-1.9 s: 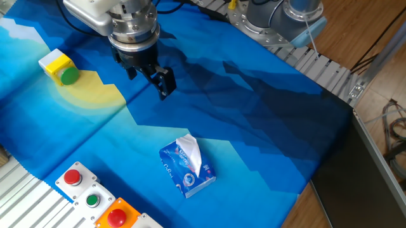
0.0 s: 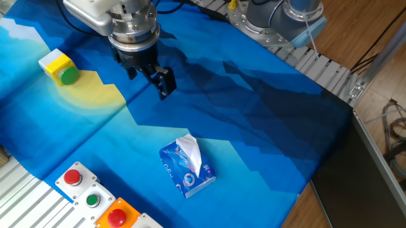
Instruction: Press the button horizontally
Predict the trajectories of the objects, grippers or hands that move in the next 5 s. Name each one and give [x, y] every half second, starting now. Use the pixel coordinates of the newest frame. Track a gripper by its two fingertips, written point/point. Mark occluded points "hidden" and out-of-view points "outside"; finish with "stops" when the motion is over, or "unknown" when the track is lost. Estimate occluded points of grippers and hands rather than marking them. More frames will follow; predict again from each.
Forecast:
gripper: [162, 95]/[134, 76] [162, 95]/[134, 76] [162, 95]/[134, 76] [149, 89]/[149, 89] [145, 100]/[145, 99] [143, 97]/[143, 97] [146, 84]/[145, 84] [144, 84]/[143, 84] [143, 85]/[142, 85] [144, 88]/[143, 88] [144, 90]/[144, 90]

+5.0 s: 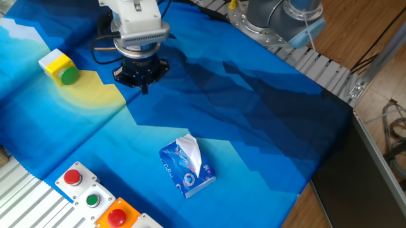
gripper: [144, 90]/[144, 90] [147, 91]/[146, 91] [145, 88]/[144, 88] [139, 88]/[139, 88] [110, 85]/[109, 85] [89, 80]/[88, 80] [86, 80]/[86, 80] [80, 73]/[80, 73] [80, 74]/[79, 74] [75, 79]/[75, 79] [79, 82]/[78, 82]

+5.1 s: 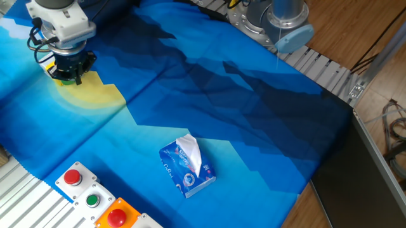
gripper: [79, 82]/[78, 82] [77, 80]/[76, 80] [78, 80]/[77, 80] [77, 78]/[76, 78] [74, 76]/[74, 76] [68, 73]/[68, 73] [81, 79]/[81, 79] [89, 79]/[89, 79] [76, 76]/[76, 76] [64, 73]/[64, 73] [61, 73]/[61, 73]

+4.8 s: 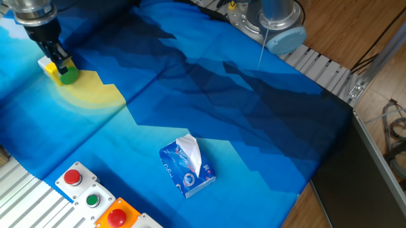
gripper: [64, 72]/[64, 72] [59, 73]/[59, 72] [54, 71]/[54, 71] [38, 61]/[38, 61] [36, 58]/[35, 58] [35, 58]/[35, 58] [34, 58]/[34, 58] [37, 62]/[37, 62] [52, 63]/[52, 63] [77, 71]/[76, 71] [80, 76]/[80, 76]

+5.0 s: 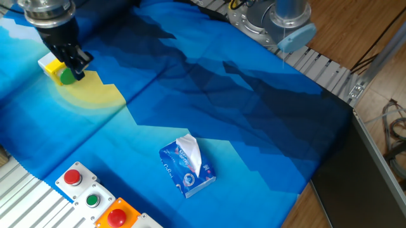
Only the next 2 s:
gripper: [80, 76]/[80, 76] [86, 82]/[86, 82] [107, 88]/[107, 88] [116, 105]/[115, 105] [125, 115]/[125, 115]

